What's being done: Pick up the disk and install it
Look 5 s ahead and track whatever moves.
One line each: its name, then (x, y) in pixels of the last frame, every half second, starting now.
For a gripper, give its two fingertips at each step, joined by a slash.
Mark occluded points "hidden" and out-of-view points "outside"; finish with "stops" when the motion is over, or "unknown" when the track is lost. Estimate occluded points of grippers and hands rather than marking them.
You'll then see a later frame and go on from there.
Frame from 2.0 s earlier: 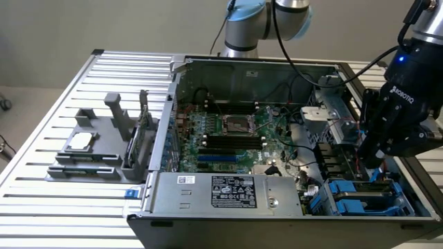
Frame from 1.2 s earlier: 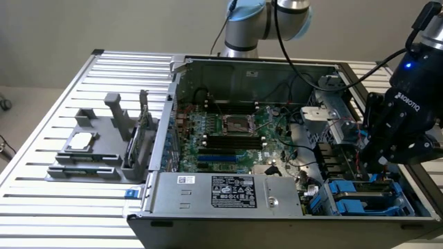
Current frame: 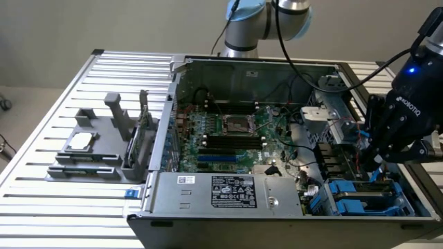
gripper: (369, 166)/(367, 163) (369, 168)/(367, 164) (371, 171)/(369, 168) (370, 173)/(368, 170) (369, 175)/(367, 171) (368, 176)/(366, 173) (368, 178)/(366, 174) stops

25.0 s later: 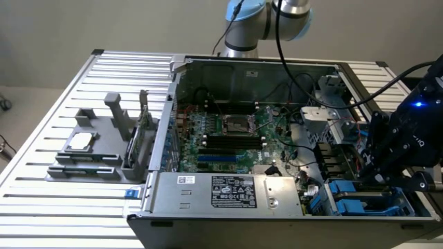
gripper: (370, 180)/(368, 177) (369, 181)/(367, 177) (368, 182)/(367, 178) (368, 182)/(366, 178) (368, 182)/(366, 179) (368, 184)/(366, 180) (368, 184)/(367, 181) (368, 184)/(367, 181) (374, 185)/(368, 173) (381, 180)/(372, 164) (378, 177)/(369, 161)

